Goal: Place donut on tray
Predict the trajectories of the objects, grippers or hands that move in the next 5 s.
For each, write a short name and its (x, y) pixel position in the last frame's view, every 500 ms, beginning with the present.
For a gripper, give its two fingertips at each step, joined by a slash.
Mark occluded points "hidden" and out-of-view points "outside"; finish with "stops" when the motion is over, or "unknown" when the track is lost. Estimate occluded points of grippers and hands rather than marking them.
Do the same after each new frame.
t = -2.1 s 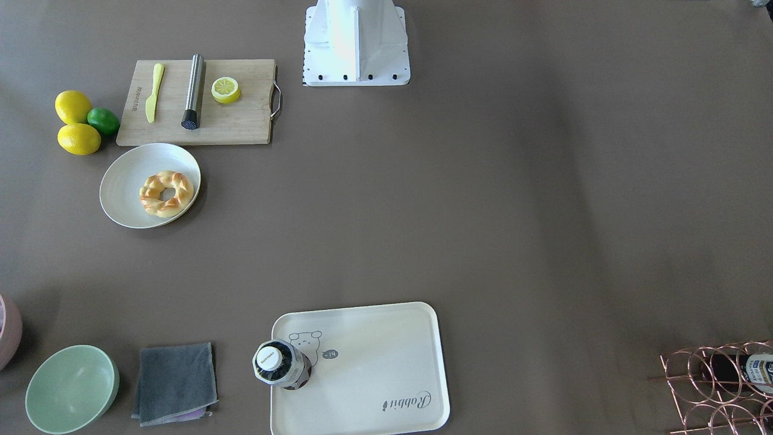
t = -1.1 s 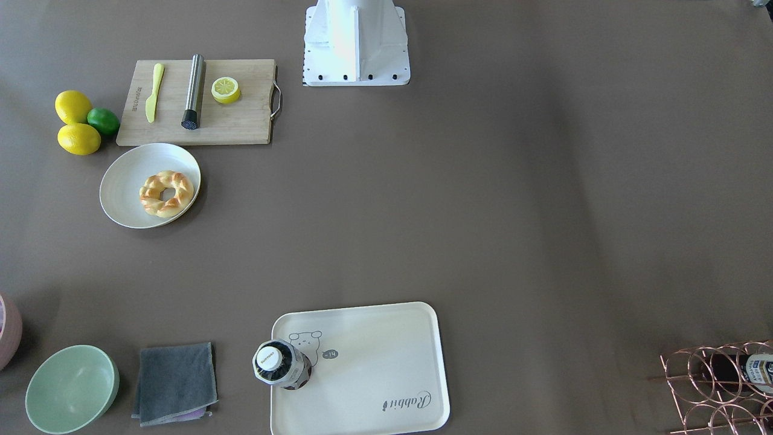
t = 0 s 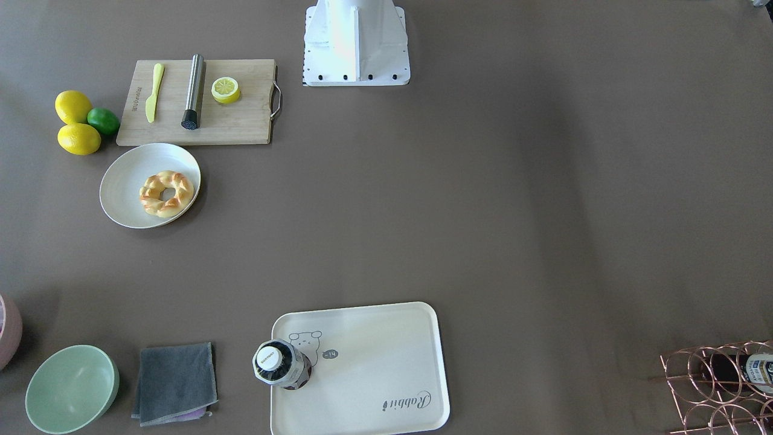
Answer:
white plate: (150, 185) (150, 185) (150, 185) (150, 185) (151, 187) (153, 191) (155, 195) (196, 200) (255, 207) (314, 214) (372, 201)
golden twisted donut: (165, 193) (165, 193) (165, 193) (165, 193) (167, 196) (169, 200) (172, 204) (211, 211) (268, 220) (325, 229) (381, 218)
robot's left gripper: outside outside outside outside outside outside outside outside outside (739, 164)/(710, 157) (662, 172)/(631, 169)
robot's right gripper: outside outside (32, 188)/outside (96, 189)/(57, 189) (119, 190)/(86, 190) (119, 191)/(97, 191) (113, 189)/(110, 189) (124, 186)/(123, 186) (170, 198)/(168, 198) (256, 201)/(255, 200) (343, 170)/(342, 170)

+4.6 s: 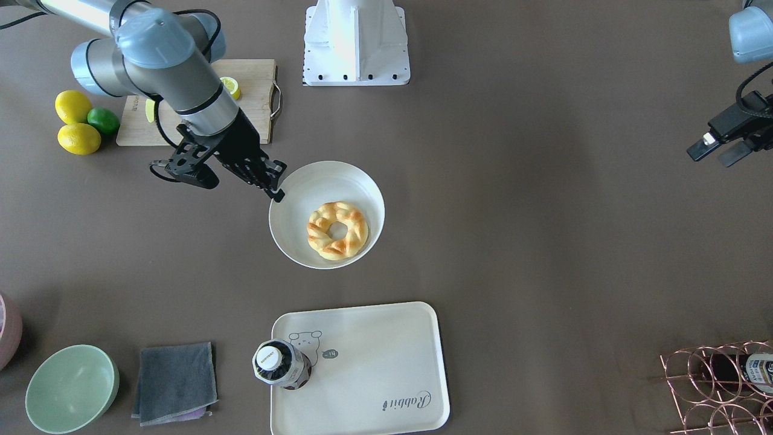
white plate: (326, 215) (384, 198) (442, 180) (482, 169) (493, 169) (493, 169) (494, 168) (494, 168) (493, 165) (492, 165) (481, 224)
golden twisted donut: (337, 231) (393, 214) (450, 198) (490, 187) (500, 187) (500, 187) (501, 186) (501, 185) (499, 181) (496, 180) (488, 238)
robot's left gripper: (722, 163)/(694, 157) (645, 176)/(613, 173) (590, 179)/(555, 177) (568, 171)/(532, 167) (565, 165)/(541, 162) (561, 164)/(544, 161) (554, 160)/(542, 157) (550, 158)/(539, 156) (545, 157)/(544, 157) (545, 158)/(544, 157) (538, 171)/(537, 171)
robot's right gripper: (276, 197)/(275, 196) (352, 167)/(351, 166) (399, 150)/(397, 149) (435, 147)/(434, 147) (440, 147)/(438, 147) (441, 147)/(439, 146) (441, 147)/(439, 146) (441, 146)/(440, 146) (441, 146)/(439, 146) (447, 144)/(435, 141) (442, 154)/(399, 146)

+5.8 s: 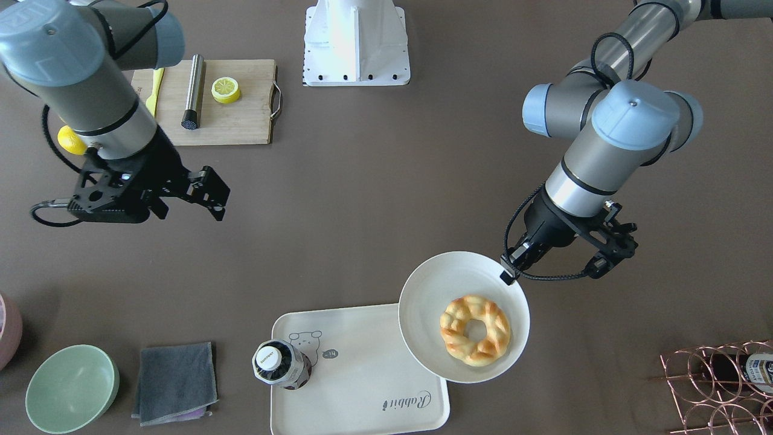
white plate: (464, 317) (430, 344) (395, 372) (381, 381) (378, 378) stops
golden twisted donut: (475, 330) (441, 359) (406, 389) (392, 397) (388, 393) (385, 389) stops
robot's left gripper: (508, 278)/(507, 278) (457, 332)/(456, 333) (433, 347)/(432, 347) (429, 333)/(411, 341) (540, 282)/(498, 285) (699, 252)/(653, 244) outside/(763, 199) outside outside outside outside
robot's right gripper: (225, 210)/(172, 209) (78, 227)/(19, 234) outside outside outside outside outside outside outside outside outside

